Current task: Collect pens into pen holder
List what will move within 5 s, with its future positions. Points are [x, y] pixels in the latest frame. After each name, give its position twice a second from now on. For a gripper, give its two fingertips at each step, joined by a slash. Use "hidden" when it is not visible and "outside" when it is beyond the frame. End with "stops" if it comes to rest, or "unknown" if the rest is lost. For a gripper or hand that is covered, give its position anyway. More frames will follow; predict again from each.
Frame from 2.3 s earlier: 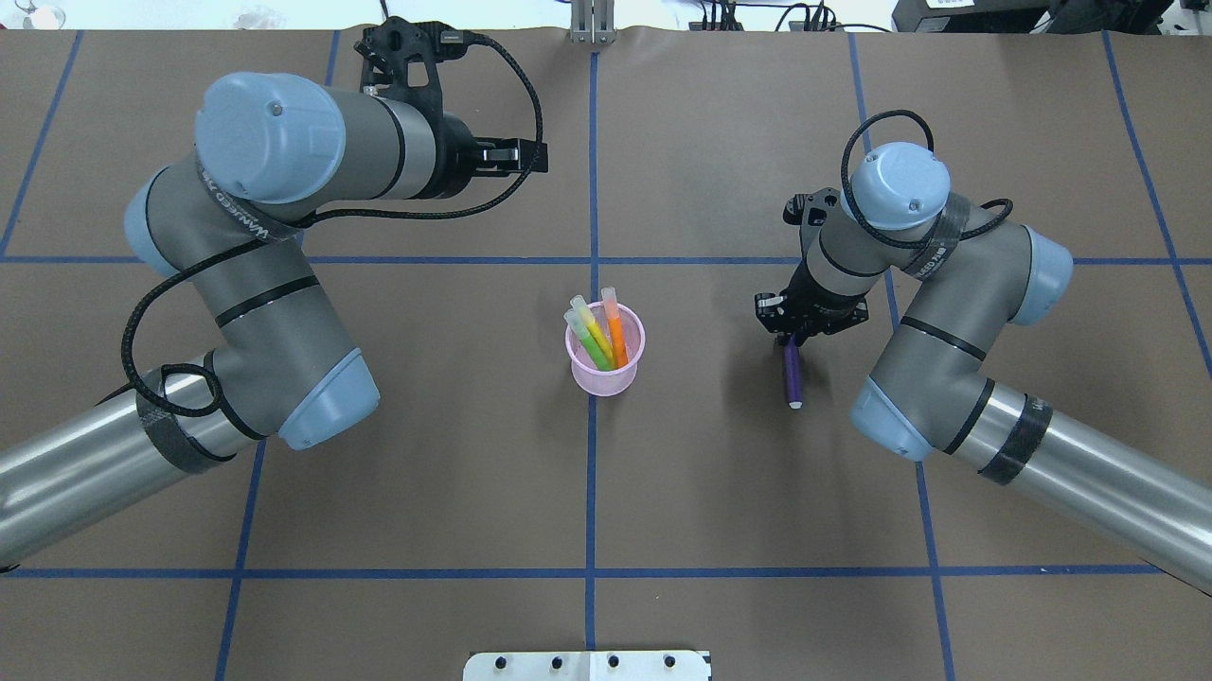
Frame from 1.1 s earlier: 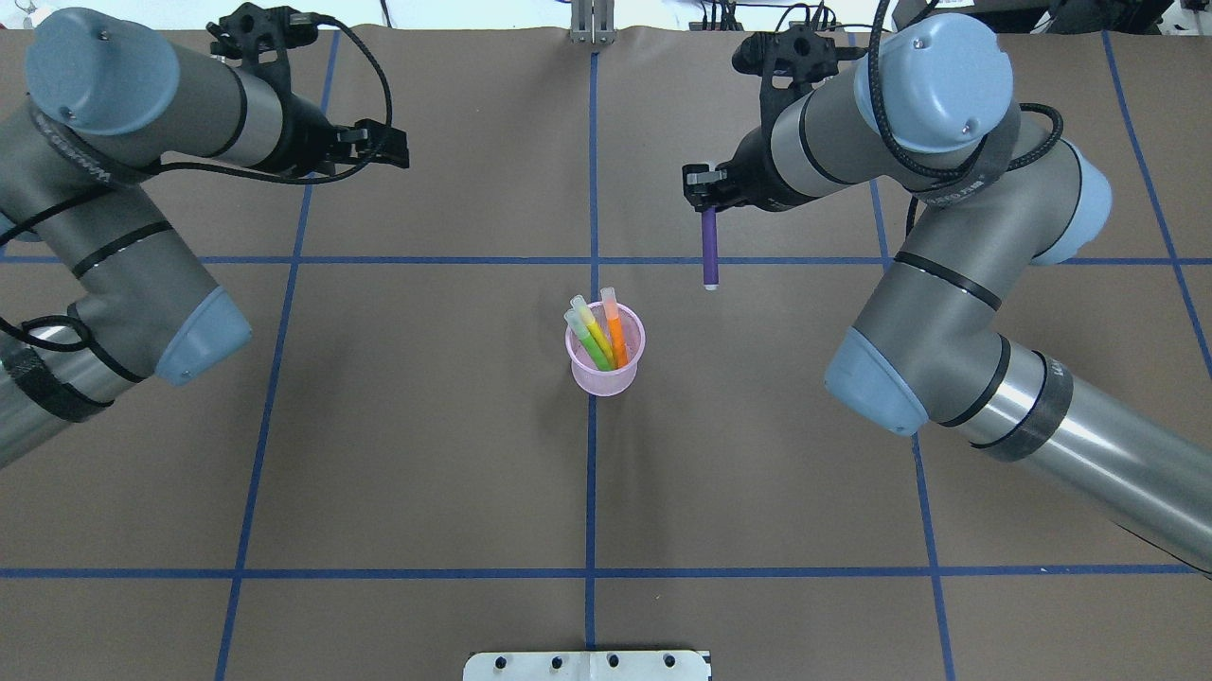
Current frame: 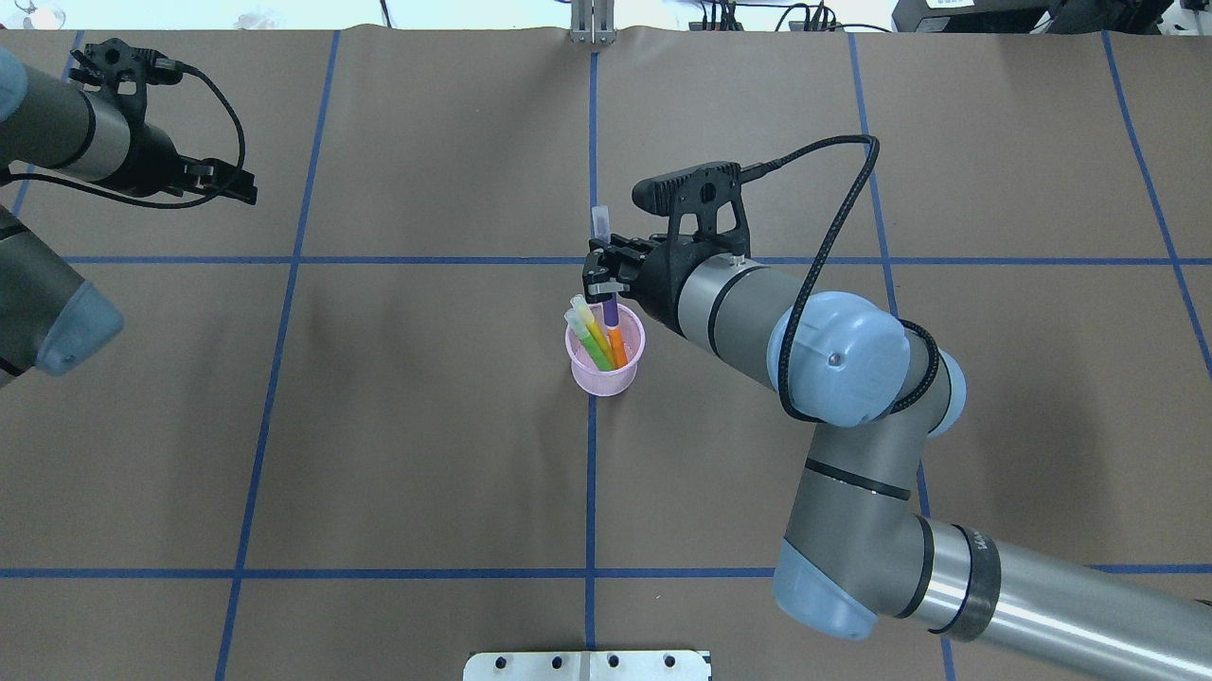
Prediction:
purple highlighter pen: [606, 267] [606, 283] [606, 300] [605, 319] [604, 333] stops
robot's left gripper: [186, 189]/[254, 197] [182, 196]/[250, 203] [180, 200]/[247, 207] [181, 199]/[248, 206] [117, 164]/[186, 177] outside/[25, 141] outside outside outside outside outside
robot's right gripper: [593, 246]/[607, 242] [594, 274]/[607, 270] [596, 285]/[610, 280] [575, 286]/[625, 270] [581, 277]/[656, 254] [749, 218]/[825, 202] [998, 218]/[1070, 194] [1160, 238]/outside outside outside outside

